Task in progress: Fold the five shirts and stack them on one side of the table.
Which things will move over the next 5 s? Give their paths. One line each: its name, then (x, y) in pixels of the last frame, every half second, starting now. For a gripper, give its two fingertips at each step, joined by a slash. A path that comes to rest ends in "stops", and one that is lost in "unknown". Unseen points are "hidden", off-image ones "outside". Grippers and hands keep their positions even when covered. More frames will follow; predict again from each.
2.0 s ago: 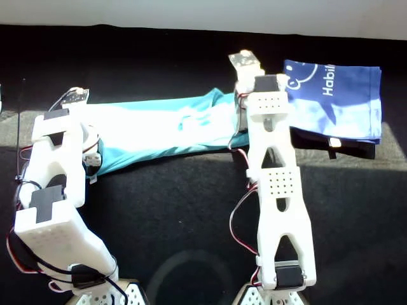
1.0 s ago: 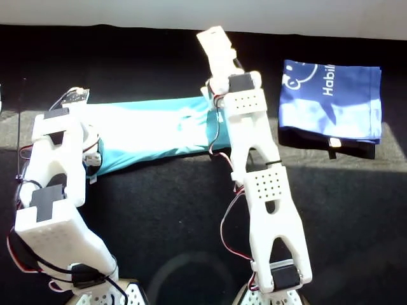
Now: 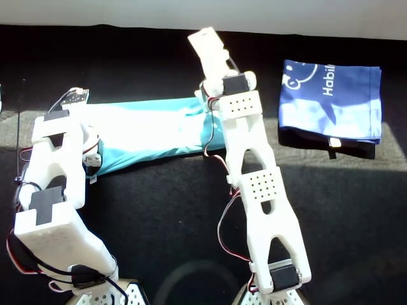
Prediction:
turquoise shirt: (160, 130) (160, 130) (160, 130) (160, 130) (160, 130) (160, 130) (160, 130) (160, 130) (159, 131) (149, 132) (127, 136)
left gripper: (84, 166)/(93, 173) (84, 166)/(93, 173) (84, 166)/(93, 173) (83, 164)/(93, 171) (82, 163)/(93, 169) (81, 161)/(93, 167) (69, 150)/(86, 152) (68, 143)/(88, 144) (71, 144)/(89, 145) (71, 146)/(79, 148) (67, 141)/(74, 144)
right gripper: (221, 113)/(214, 116) (205, 118)/(198, 121) (212, 115)/(205, 118) (216, 112)/(209, 114) (219, 108)/(212, 111) (222, 105)/(215, 107) (235, 99)/(228, 102) (254, 126)/(247, 129) (280, 161)/(273, 162) (285, 198)/(278, 199) (284, 214)/(277, 214)

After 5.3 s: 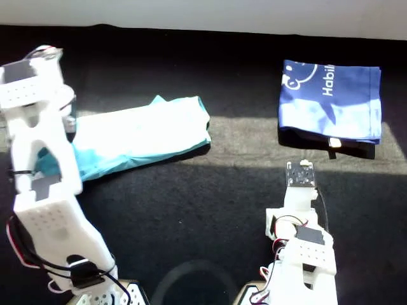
turquoise shirt: (114, 138) (142, 135) (160, 132) (162, 131) (162, 132) (163, 130) stops
left gripper: (65, 138)/(71, 141) (135, 126)/(140, 129) (182, 118)/(187, 121) (183, 112)/(190, 114) (179, 111)/(186, 114) (190, 119)/(196, 122) (185, 108)/(192, 111) (151, 127)/(164, 132) (135, 153)/(151, 157) (133, 157)/(146, 160) (133, 155)/(140, 158)

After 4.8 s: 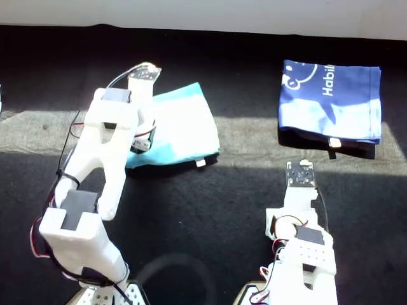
turquoise shirt: (166, 128) (165, 131) (165, 131) (165, 131) (165, 131) (165, 130) (191, 120) (236, 105) (280, 90) (309, 90) (327, 91)
left gripper: (134, 150)/(140, 153) (133, 163)/(140, 166) (114, 165)/(121, 169) (97, 185)/(104, 188) (92, 199)/(99, 201) stops
right gripper: (284, 223)/(277, 223) (284, 223)/(277, 223) (285, 218)/(278, 218) (266, 177)/(255, 177) (229, 135)/(213, 135) (204, 124)/(193, 125) (221, 108)/(214, 109) (260, 82)/(253, 82) (298, 55)/(291, 55) (340, 62)/(333, 62) (363, 69)/(356, 69)

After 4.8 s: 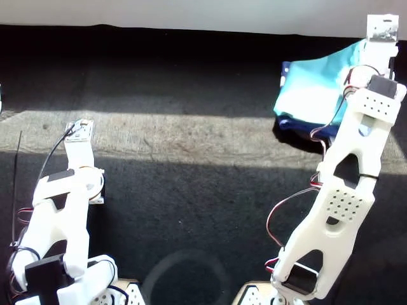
turquoise shirt: (326, 90) (328, 93) (329, 98) stops
left gripper: (92, 200)/(99, 202) (92, 200)/(99, 202) (92, 200)/(99, 202) (92, 200)/(99, 202) (92, 200)/(99, 202) (92, 200)/(99, 202) (92, 200)/(99, 202) (91, 199)/(98, 202) (66, 193)/(74, 193) (17, 161)/(26, 155) (0, 137)/(8, 126)
right gripper: (364, 66)/(357, 65) (362, 74)/(354, 74) (372, 81)/(357, 81) (367, 75)/(350, 74) (362, 68)/(343, 67) (339, 88)/(320, 87) (291, 154)/(278, 156) (263, 205)/(255, 208) (261, 213)/(254, 215) stops

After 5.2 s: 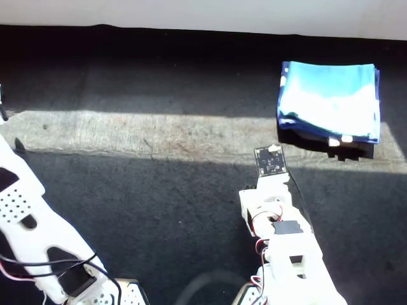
white shirt: hidden hidden hidden (25, 117) (80, 114) (147, 90) (143, 114) (139, 137) (137, 146) stops
left gripper: (0, 133)/(7, 120) (0, 125)/(3, 118) (11, 117)/(14, 114) (48, 110)/(55, 109) (109, 82)/(116, 84) (115, 78)/(123, 81) (104, 114)/(118, 118) (92, 150)/(112, 155) (94, 163)/(122, 170) (116, 160)/(139, 166) (116, 152)/(124, 154)

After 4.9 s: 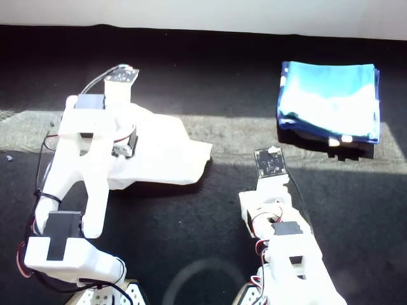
white shirt: (138, 146) (135, 144) (108, 140) (105, 140) (126, 131) (171, 100) (204, 78) (192, 95) (145, 116) (119, 134) (123, 143)
left gripper: (121, 156)/(129, 158) (98, 135)/(105, 138) (26, 129)/(33, 128) (20, 134)/(27, 133) (54, 141)/(61, 142) (114, 129)/(121, 132) (135, 125)/(142, 129) (112, 141)/(119, 145) (58, 165)/(65, 166) (34, 189)/(41, 188) (43, 199)/(51, 197)
right gripper: (261, 214)/(254, 217) (261, 214)/(254, 217) (200, 175)/(189, 182) (164, 160)/(157, 165) (189, 114)/(183, 117) (252, 52)/(245, 54) (291, 27)/(284, 29) (253, 29)/(246, 32) (164, 40)/(157, 43) (107, 64)/(99, 69) (110, 82)/(100, 89)

